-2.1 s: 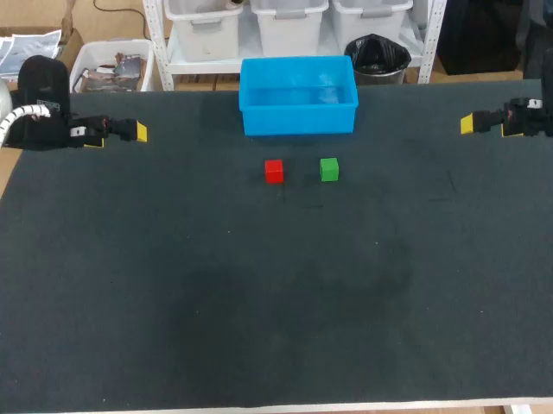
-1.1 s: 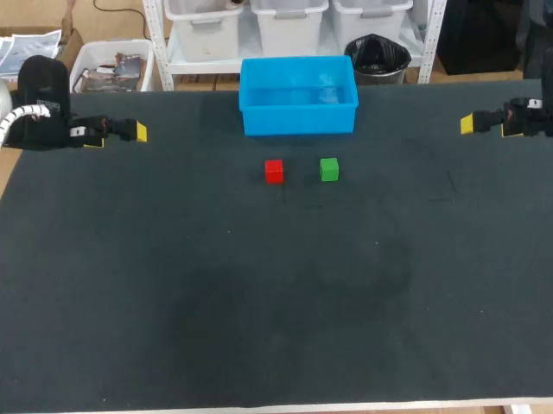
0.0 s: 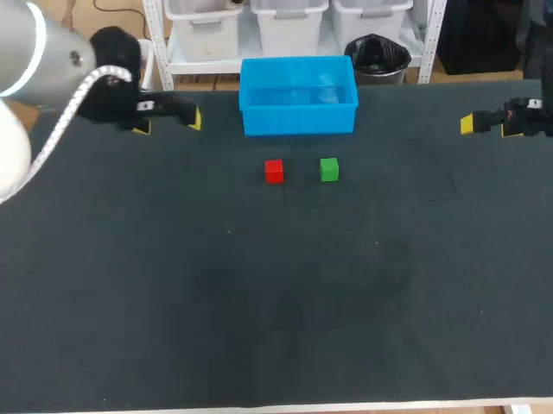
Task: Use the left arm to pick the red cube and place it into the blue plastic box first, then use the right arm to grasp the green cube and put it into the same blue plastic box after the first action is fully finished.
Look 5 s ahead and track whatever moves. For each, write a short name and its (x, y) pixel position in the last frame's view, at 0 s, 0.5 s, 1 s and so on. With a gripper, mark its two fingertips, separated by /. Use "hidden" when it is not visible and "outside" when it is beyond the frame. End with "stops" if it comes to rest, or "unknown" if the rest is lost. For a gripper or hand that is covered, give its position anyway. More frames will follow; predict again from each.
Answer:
robot's left gripper: (147, 129)/(194, 125) (172, 126)/(222, 121) (195, 124)/(248, 120) (212, 129)/(265, 126) (222, 134)/(275, 130) (224, 132)/(276, 129) (224, 133)/(276, 129) (235, 144)/(286, 141) (241, 157)/(290, 156) (244, 165)/(291, 164) (242, 173)/(288, 172)

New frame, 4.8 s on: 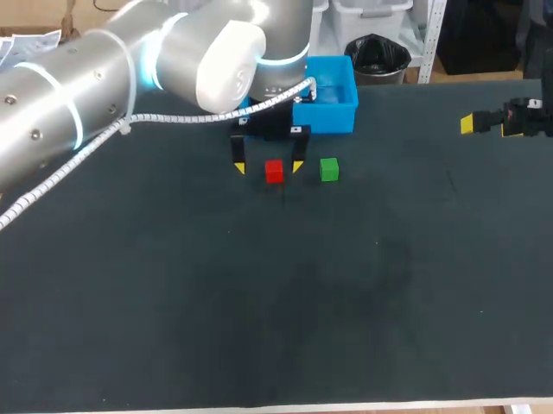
red cube: (274, 171) (273, 171) (270, 165) (266, 135) (263, 104) (265, 80) (271, 59) (272, 55) (269, 62) hidden hidden
robot's left gripper: (242, 170)/(288, 169) (245, 177)/(288, 176) (258, 171)/(273, 171) (251, 135)/(268, 135) (248, 104)/(265, 103) (256, 78)/(273, 74) (263, 59)/(279, 53) (266, 60)/(280, 53) (261, 67)/(275, 60) (251, 73)/(279, 59) (237, 74)/(279, 56)

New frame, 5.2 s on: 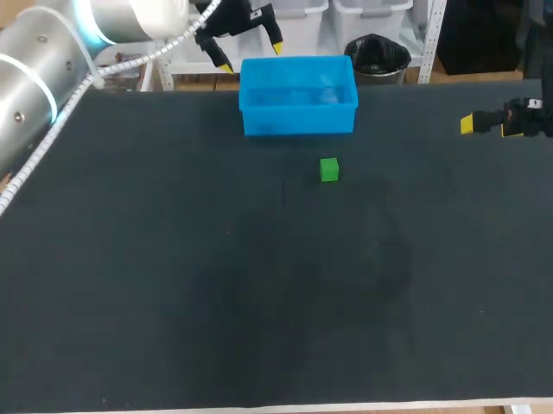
robot's left gripper: (230, 70)/(273, 53) (223, 61)/(267, 49) (212, 69)/(255, 65) (194, 87)/(228, 91) (179, 99)/(208, 109) (171, 108)/(197, 120) stops
robot's right gripper: (464, 128)/(503, 131) (464, 128)/(503, 131) (464, 128)/(503, 131) (464, 128)/(503, 131) (464, 128)/(503, 131) (464, 128)/(503, 131) (464, 128)/(503, 131) (464, 128)/(503, 131) (450, 133)/(488, 136) (417, 133)/(457, 133) (380, 127)/(423, 124)

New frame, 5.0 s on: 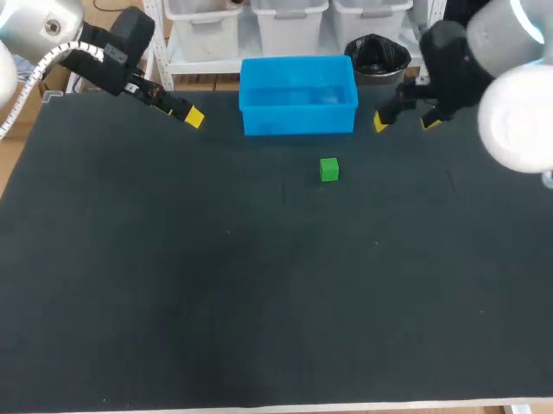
robot's right gripper: (380, 127)/(423, 124) (350, 125)/(396, 122) (333, 127)/(381, 124) (324, 130)/(373, 126) (319, 120)/(368, 119) (320, 121)/(370, 120) (325, 132)/(374, 130) (316, 142)/(365, 137) (307, 145)/(356, 139) (309, 156)/(357, 150) (310, 162)/(357, 157)

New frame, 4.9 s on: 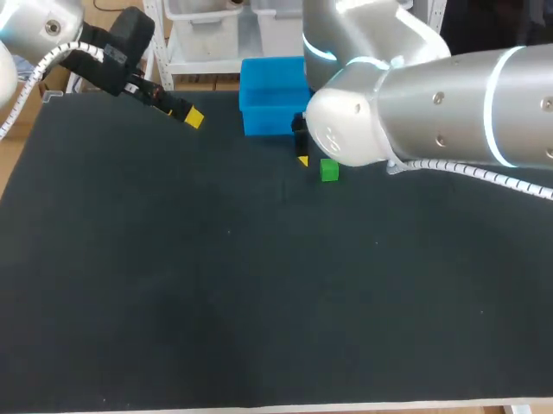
green cube: (329, 169) (329, 169) (329, 169) (330, 170) (332, 172) (333, 173) (333, 174) (337, 170) (347, 150) (354, 116) (353, 93)
robot's right gripper: (310, 162)/(357, 158) (309, 163)/(356, 159) (307, 167)/(352, 163) (315, 170)/(344, 167) (325, 173)/(340, 172) (310, 179)/(353, 175) (316, 181)/(346, 178) (329, 180)/(345, 178) (339, 156)/(356, 154) (343, 124)/(360, 123) (339, 100)/(356, 99)

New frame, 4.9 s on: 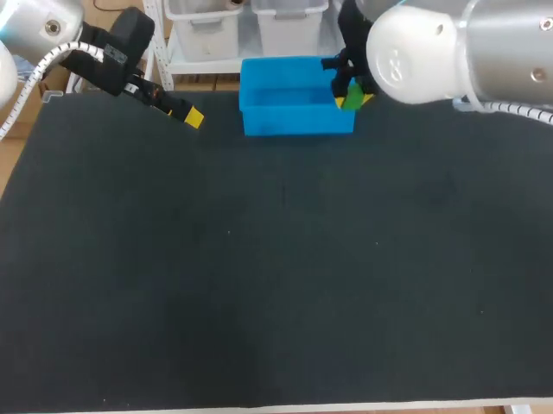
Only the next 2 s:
green cube: (353, 97) (353, 78) (351, 63) (347, 50) (335, 55)
robot's right gripper: (341, 105)/(357, 103) (340, 84)/(356, 83) (337, 70)/(351, 69) (333, 56)/(346, 56) (323, 60)/(334, 61)

